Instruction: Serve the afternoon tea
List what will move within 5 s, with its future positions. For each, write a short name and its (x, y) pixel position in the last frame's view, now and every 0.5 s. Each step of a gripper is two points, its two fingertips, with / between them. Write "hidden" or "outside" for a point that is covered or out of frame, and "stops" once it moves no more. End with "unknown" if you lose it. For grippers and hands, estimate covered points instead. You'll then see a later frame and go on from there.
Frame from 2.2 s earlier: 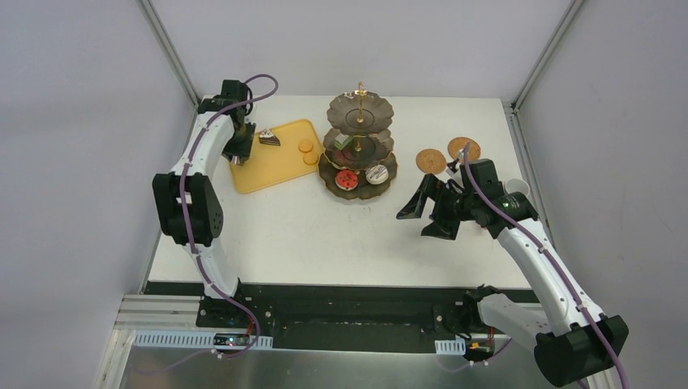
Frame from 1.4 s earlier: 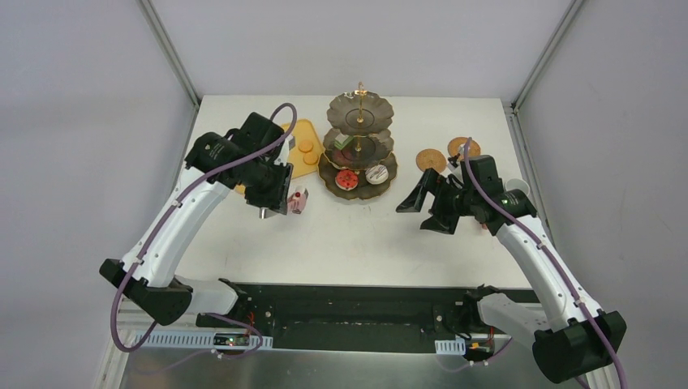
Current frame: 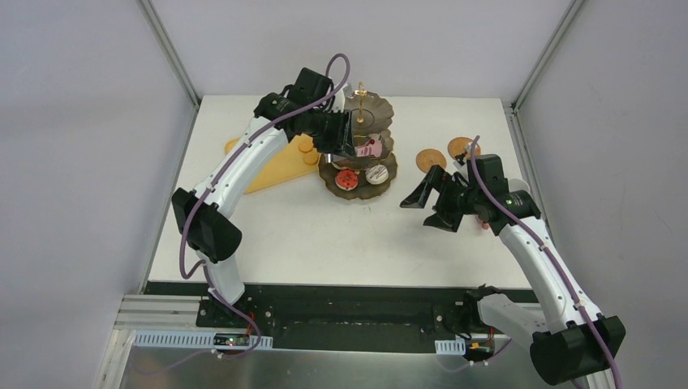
pink tongs: (354, 152) (359, 150) (359, 150) (339, 158) (300, 165) (271, 161) (291, 148) (294, 144) (297, 141) (296, 140) (276, 150)
robot's left gripper: (348, 156)/(355, 156) (352, 154)/(362, 153) (352, 153)/(362, 153) (339, 155)/(350, 156) (273, 180)/(288, 182) (264, 160)/(278, 156) (279, 149)/(289, 143) (285, 145)/(294, 137) (282, 147)/(291, 139) (282, 144)/(289, 137) (274, 145)/(280, 140)

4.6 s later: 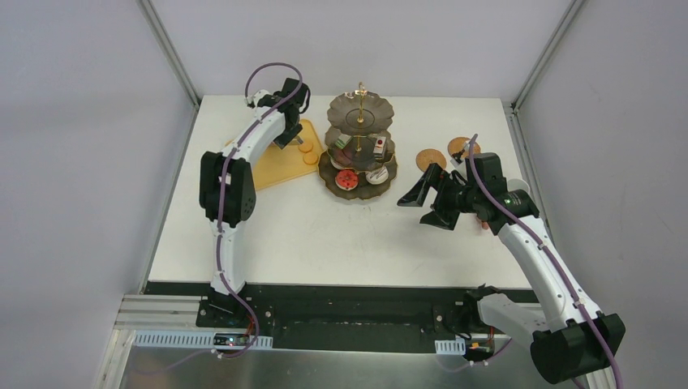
pink tongs: (296, 140) (268, 154) (273, 166) (302, 176) (322, 174) (333, 164) stops
chocolate cake slice: hidden hidden hidden (338, 168) (343, 161) (351, 149) stops
robot's left gripper: (281, 143)/(288, 137) (266, 147)/(274, 142) (229, 178)/(239, 175) (283, 188)/(292, 187) (318, 180)/(326, 181) (324, 168)/(333, 170) (329, 167)/(337, 168) stops

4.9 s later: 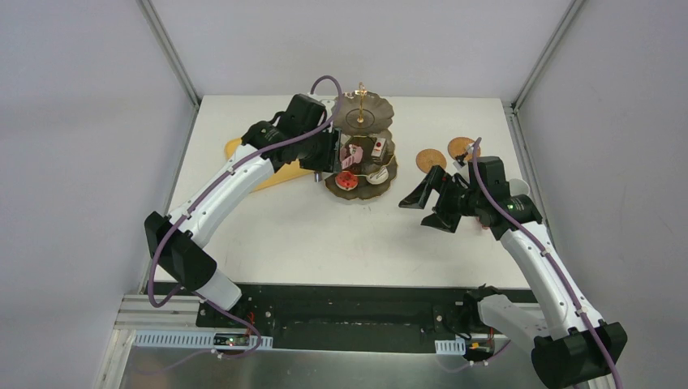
pink tongs: (339, 162) (307, 167) (276, 171) (263, 165) (294, 135) (301, 138) (303, 142) (305, 148) (305, 150) (304, 151) (287, 149)
orange macaron: hidden hidden hidden (305, 146) (305, 146) (305, 146) (305, 146) (305, 146) (305, 147) (304, 148) (286, 145)
robot's left gripper: (329, 167)/(341, 169) (322, 165)/(335, 167) (264, 183)/(281, 185) (263, 163)/(279, 161) (291, 136)/(304, 134) (297, 143)/(310, 140) (301, 146)/(313, 144) (301, 149)/(313, 148) (301, 151)/(313, 150) (302, 151)/(310, 151) (286, 147)/(295, 147)

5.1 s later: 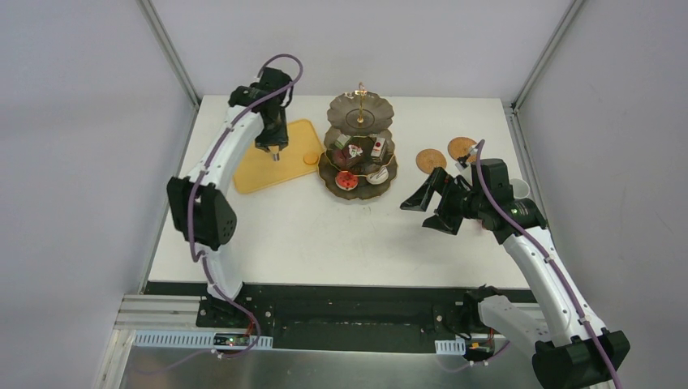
pink tongs: (274, 148) (231, 112) (302, 107) (316, 116) (325, 118) (328, 118) (327, 121) (327, 122) hidden hidden hidden
orange macaron: (273, 144) hidden (319, 75) (335, 90) (344, 100) (345, 102) (344, 108) stops
robot's left gripper: (269, 148)/(278, 148) (225, 120)/(236, 117) (292, 114)/(302, 117) (305, 123)/(314, 127) (314, 123)/(323, 128) (315, 123)/(325, 129) (314, 123)/(325, 130) (313, 123)/(325, 130) (271, 102)/(286, 108) (216, 120)/(233, 117) (265, 158)/(276, 159)

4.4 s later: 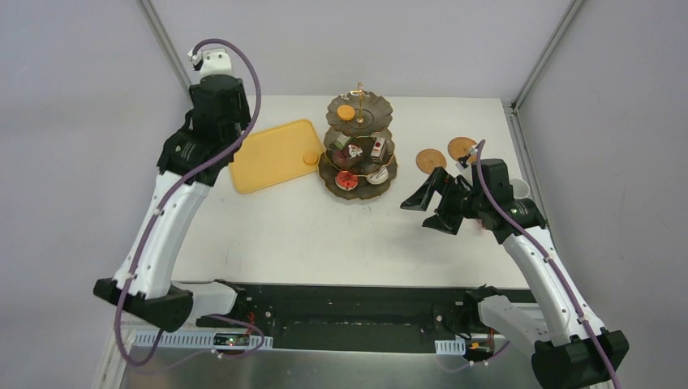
pink tongs: hidden hidden (286, 165) (288, 167) (289, 167) (288, 160) (289, 158) (292, 160) (294, 159) (269, 150) (244, 124)
orange macaron: (311, 158) (311, 158) (311, 158) (311, 158) (311, 157) (311, 156) (311, 155) (311, 152) (311, 149) hidden (237, 84)
robot's left gripper: (216, 112)/(233, 109) (263, 158)/(275, 158) (271, 167)/(280, 173) (277, 170)/(286, 176) (278, 166)/(287, 172) (276, 158)/(285, 164) (278, 157)/(287, 164) (283, 162)/(292, 168) (284, 159)/(292, 164) (274, 152)/(282, 156) (235, 131)/(245, 130)

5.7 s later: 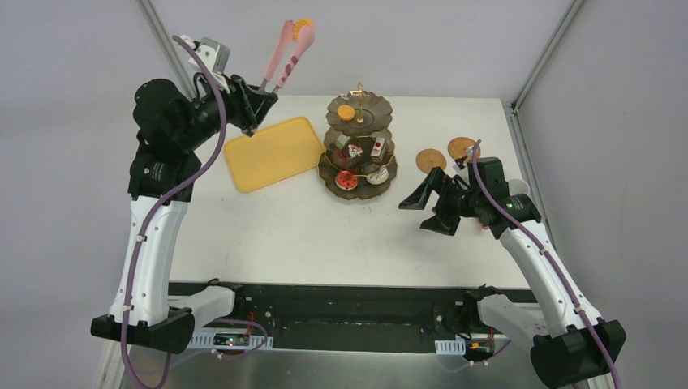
pink tongs: (281, 72) (344, 112) (349, 132) (347, 135) (346, 136) (346, 137) (342, 125) (281, 104) (250, 119) (267, 172) (276, 181)
orange macaron: (303, 29) (378, 86) (378, 114) (373, 118) (371, 123) stops
robot's left gripper: (267, 90)/(277, 94) (326, 125)/(333, 132) (334, 141)/(341, 147) (333, 144)/(341, 149) (333, 146)/(341, 151) (331, 145)/(342, 152) (331, 138)/(341, 145) (262, 103)/(277, 106) (233, 145)/(248, 142) (263, 169)/(273, 166) (265, 175)/(280, 170)

